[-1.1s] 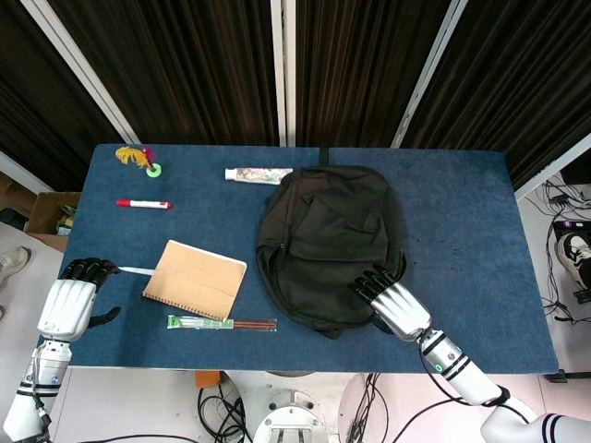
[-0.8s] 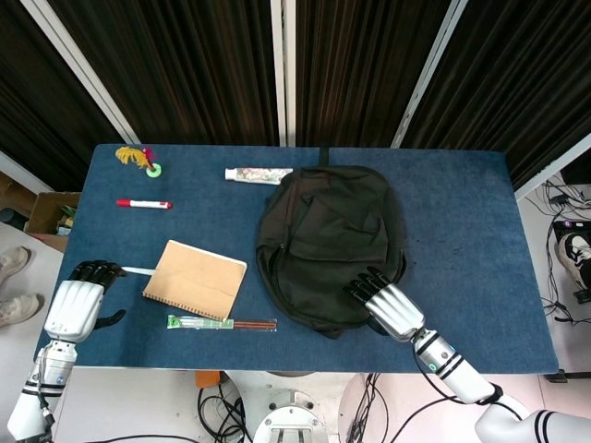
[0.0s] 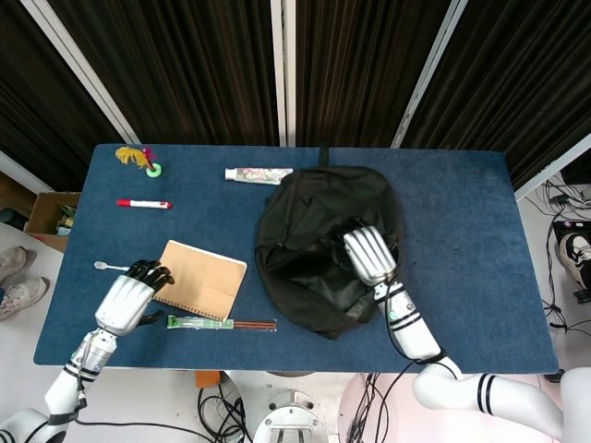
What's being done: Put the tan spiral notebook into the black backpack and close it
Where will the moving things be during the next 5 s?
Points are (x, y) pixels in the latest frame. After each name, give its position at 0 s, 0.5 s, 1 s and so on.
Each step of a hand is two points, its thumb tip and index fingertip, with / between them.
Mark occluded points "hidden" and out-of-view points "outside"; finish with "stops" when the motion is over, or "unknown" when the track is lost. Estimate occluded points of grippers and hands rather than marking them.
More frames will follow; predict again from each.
tan spiral notebook: (195, 280) (197, 278) (198, 278) (207, 265) (226, 264) (254, 272) (291, 276) (310, 283) (315, 277) (306, 261) (295, 251)
black backpack: (328, 250) (328, 250) (328, 250) (328, 250) (327, 249) (325, 248) (323, 246) (322, 246) (320, 246) (316, 246) (312, 247)
left robot hand: (162, 314)/(174, 281) (187, 305)/(202, 278) (189, 301)/(204, 275) (197, 288)/(208, 270) (210, 291)/(219, 278) (234, 300)/(244, 290) (276, 302)/(286, 295) (298, 308)/(308, 304) (301, 295)/(313, 289) (297, 277)/(308, 268) (288, 267)/(297, 256)
right robot hand: (338, 265)/(331, 234) (343, 252)/(336, 222) (348, 253)/(343, 221) (354, 248)/(351, 216) (349, 240)/(348, 206) (338, 231)/(339, 196) (331, 228)/(331, 193) (334, 226)/(334, 191) (331, 234)/(331, 197) (323, 243)/(324, 205) (320, 246)/(321, 207)

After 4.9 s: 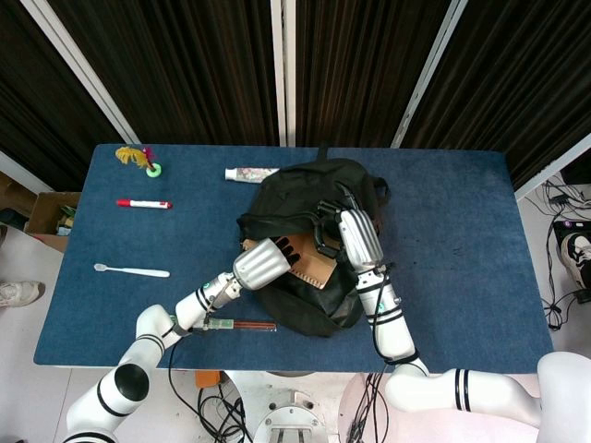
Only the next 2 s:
left robot hand: (291, 267)/(300, 257) (277, 266)/(285, 252) (218, 269)/(222, 252) (162, 259)/(160, 236) (134, 260)/(129, 233)
right robot hand: (319, 247)/(319, 209) (328, 240)/(329, 202) (332, 250)/(330, 216) (351, 293)/(338, 248) (376, 311)/(362, 248)

